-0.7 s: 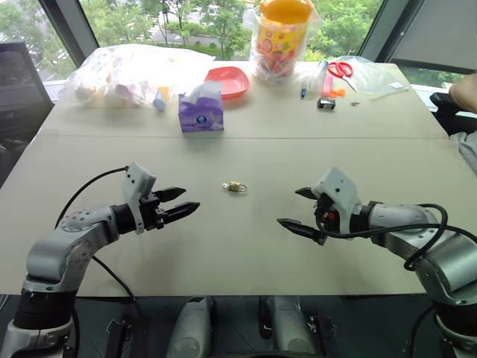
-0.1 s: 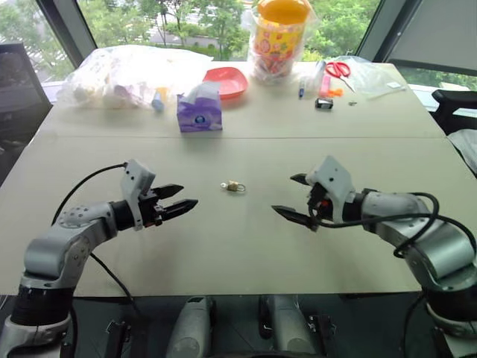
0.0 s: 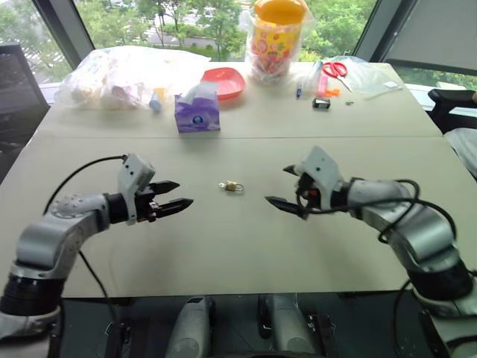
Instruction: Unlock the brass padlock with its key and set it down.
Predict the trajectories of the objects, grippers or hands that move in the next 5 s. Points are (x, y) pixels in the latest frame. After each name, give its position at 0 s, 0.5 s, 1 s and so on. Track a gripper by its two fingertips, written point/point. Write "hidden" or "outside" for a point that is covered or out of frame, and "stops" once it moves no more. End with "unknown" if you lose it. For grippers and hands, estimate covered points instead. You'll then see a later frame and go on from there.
brass padlock with key: (232, 186) (230, 186) (228, 186) (228, 183) (233, 167) (238, 151) (241, 142) (241, 146) (241, 150) stops
left gripper: (180, 184)/(194, 201) (178, 186)/(191, 203) (176, 187)/(189, 205) (181, 180)/(192, 197) (198, 164)/(206, 176) (215, 148)/(220, 156) (227, 140)/(230, 145) (227, 147)/(229, 153) (227, 154)/(229, 160) (230, 153)/(232, 160) (237, 147)/(240, 153)
right gripper: (282, 169)/(265, 198) (261, 174)/(248, 194) (239, 179)/(231, 191) (227, 179)/(222, 186) (232, 162)/(228, 170) (237, 144)/(233, 154) (239, 135)/(236, 145) (240, 139)/(237, 149) (240, 143)/(237, 153) stops

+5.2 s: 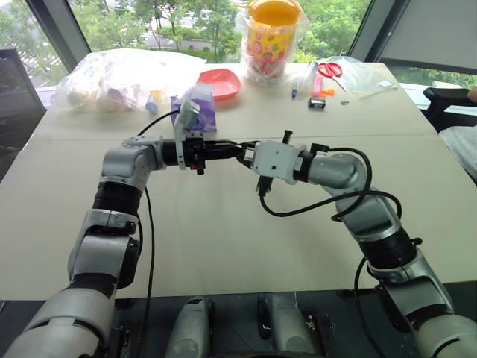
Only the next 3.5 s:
brass padlock with key: (239, 151) (236, 160) (243, 157) (241, 161) (241, 167) (241, 168) (242, 165) (244, 163)
left gripper: (240, 146)/(242, 151) (235, 154)/(238, 159) (241, 151)/(244, 156) (238, 154)/(241, 160) (238, 160)/(242, 166) (238, 160)/(242, 166) (240, 157)/(244, 163) (243, 153)/(245, 160)
right gripper: (239, 145)/(236, 154) (265, 124)/(245, 159) (272, 120)/(247, 152) (268, 133)/(245, 163) (263, 145)/(243, 171) (267, 133)/(245, 154) (268, 139)/(247, 163) (272, 152)/(253, 177)

